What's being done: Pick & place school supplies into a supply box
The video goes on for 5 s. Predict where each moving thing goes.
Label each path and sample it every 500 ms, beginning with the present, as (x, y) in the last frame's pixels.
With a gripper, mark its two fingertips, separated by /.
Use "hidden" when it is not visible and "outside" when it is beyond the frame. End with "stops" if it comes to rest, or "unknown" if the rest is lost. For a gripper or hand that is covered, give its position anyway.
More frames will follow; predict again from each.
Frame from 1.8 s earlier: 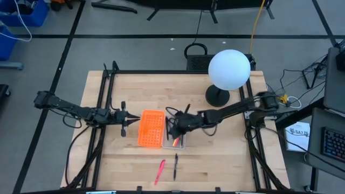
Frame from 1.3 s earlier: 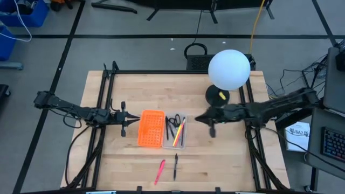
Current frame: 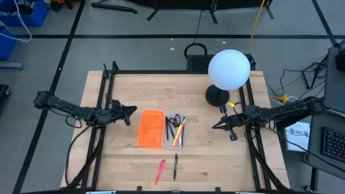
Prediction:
pink pen: (160, 172) (160, 172) (160, 172) hidden hidden (160, 172) (159, 171) (170, 152) (172, 130) stops
robot's left gripper: (137, 107)/(138, 108) (145, 110)/(145, 110) (156, 164)/(156, 164) (160, 175)/(161, 176) (155, 172)/(161, 176) (153, 173)/(158, 178) (156, 174)/(156, 175) (170, 158)/(171, 158) (171, 132)/(172, 132) (169, 132)/(170, 132) (171, 132)/(175, 133)

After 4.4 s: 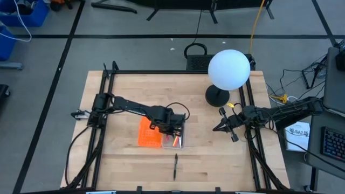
robot's left gripper: (169, 132)/(169, 132) (170, 133)/(173, 134) (169, 112)/(169, 113) (151, 93)/(151, 93) (148, 108)/(148, 108) (141, 110)/(141, 110) (141, 115)/(141, 115) (132, 122)/(132, 122) stops
robot's right gripper: (213, 130)/(213, 130) (213, 130)/(213, 130) (213, 130)/(213, 130) (214, 129)/(214, 129) (212, 126)/(212, 126) (204, 119)/(204, 119) (174, 143)/(174, 143) (167, 155)/(167, 155) (165, 171)/(165, 171) (165, 171)/(166, 170) (172, 164)/(175, 164)

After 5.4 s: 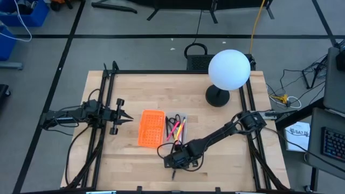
black pen: (175, 167) (183, 167) (191, 167) (191, 167) (184, 155) (174, 140) (166, 128) stops
robot's left gripper: (133, 119)/(133, 121) (133, 119)/(133, 121) (133, 119)/(133, 121) (133, 119)/(133, 121) (133, 119)/(133, 121) (134, 120)/(133, 121) (134, 119)/(133, 121) (134, 119)/(133, 121) (133, 119)/(133, 120) (133, 109)/(133, 110) (132, 112)/(132, 113)
robot's right gripper: (173, 168)/(177, 168) (186, 165)/(190, 165) (198, 163)/(200, 161) (199, 163)/(199, 163) (192, 160)/(193, 160) (179, 160)/(179, 160) (169, 130)/(170, 129) (166, 129)/(169, 128) (168, 124)/(169, 122) (191, 122)/(191, 122) (213, 117)/(213, 117)

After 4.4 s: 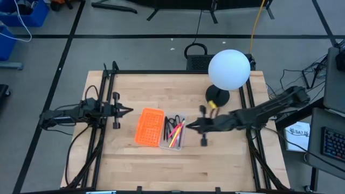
robot's right gripper: (184, 127)/(184, 127) (211, 117)/(211, 117) (214, 111)/(214, 111) (213, 114)/(213, 114) (213, 115)/(213, 115) (214, 114)/(214, 114) (213, 115)/(213, 115) (214, 113)/(214, 113) stops

